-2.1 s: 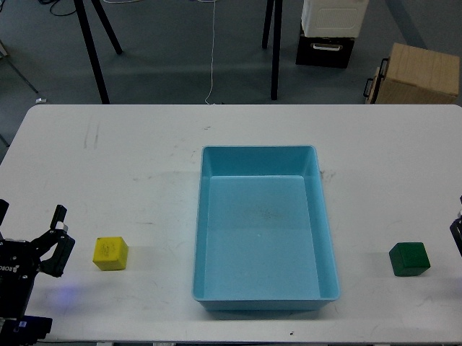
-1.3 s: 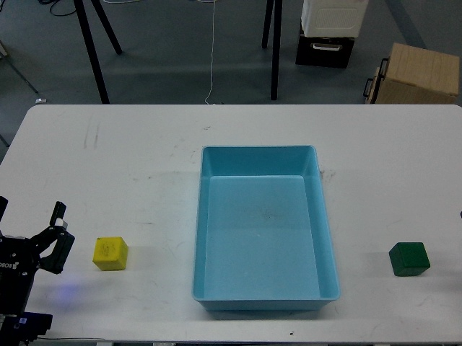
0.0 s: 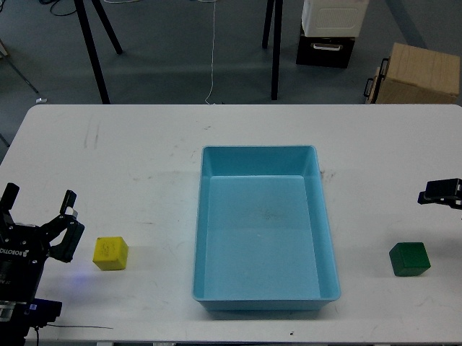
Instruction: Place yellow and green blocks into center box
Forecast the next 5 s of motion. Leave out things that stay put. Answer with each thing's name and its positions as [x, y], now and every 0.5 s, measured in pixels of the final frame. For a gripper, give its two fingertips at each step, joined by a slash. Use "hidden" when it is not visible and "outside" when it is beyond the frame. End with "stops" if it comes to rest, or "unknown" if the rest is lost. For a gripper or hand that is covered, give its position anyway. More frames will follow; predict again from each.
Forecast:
green block: [409, 259] [408, 259] [395, 241] [347, 176] [278, 206] [269, 227] [269, 229] [264, 239] stops
robot's left gripper: [20, 185]/[74, 193] [23, 190]/[76, 199] [24, 192]/[76, 200] [25, 192]/[77, 200] [25, 194]/[76, 202] [26, 197]/[77, 204] [26, 197]/[77, 204] [26, 198]/[77, 205] [26, 197]/[77, 204] stops
robot's right gripper: [421, 199]/[461, 215] [391, 247]/[431, 256] [398, 260]/[400, 260] [363, 176]/[363, 176] [273, 216]/[273, 216] [266, 231]/[269, 230] [254, 234]/[279, 227] [231, 204]/[270, 199] outside/[280, 41] outside outside

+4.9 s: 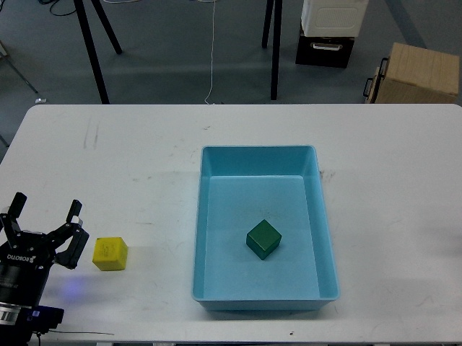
robot's left gripper: [28, 194]/[79, 202] [24, 193]/[76, 200] [17, 169]/[70, 177] outside/[20, 121] [38, 49]/[64, 110] [169, 122]/[134, 148] [104, 213]/[58, 205] [101, 242]/[56, 238] [115, 237]/[71, 234] [129, 237]/[87, 232] [125, 251]/[97, 249]
robot's right gripper: outside outside/[455, 197] outside outside/[447, 189] outside/[444, 186] outside/[446, 186] outside/[454, 186] outside/[454, 188] outside/[455, 191] stops

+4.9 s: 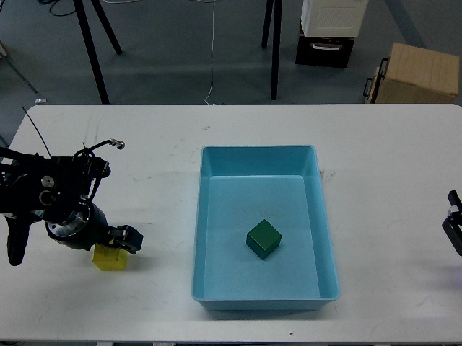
yellow block: [110, 254] [113, 255] [221, 169] [246, 181] [247, 212] [248, 224] [250, 228] [233, 225] [222, 223] stops
robot's left gripper: [130, 251]/[89, 248] [113, 245]/[113, 245] [187, 125]/[187, 125] [252, 151]/[252, 151] [250, 205]/[249, 204] [250, 221]/[247, 220] [274, 223]/[233, 206] [308, 163]/[261, 155] outside/[267, 36] outside/[130, 8] [39, 94]/[92, 124]
robot's right gripper: outside/[455, 192] outside/[457, 196] outside/[457, 196] outside/[461, 199] outside outside outside outside outside/[461, 199] outside/[461, 194] outside/[461, 190]

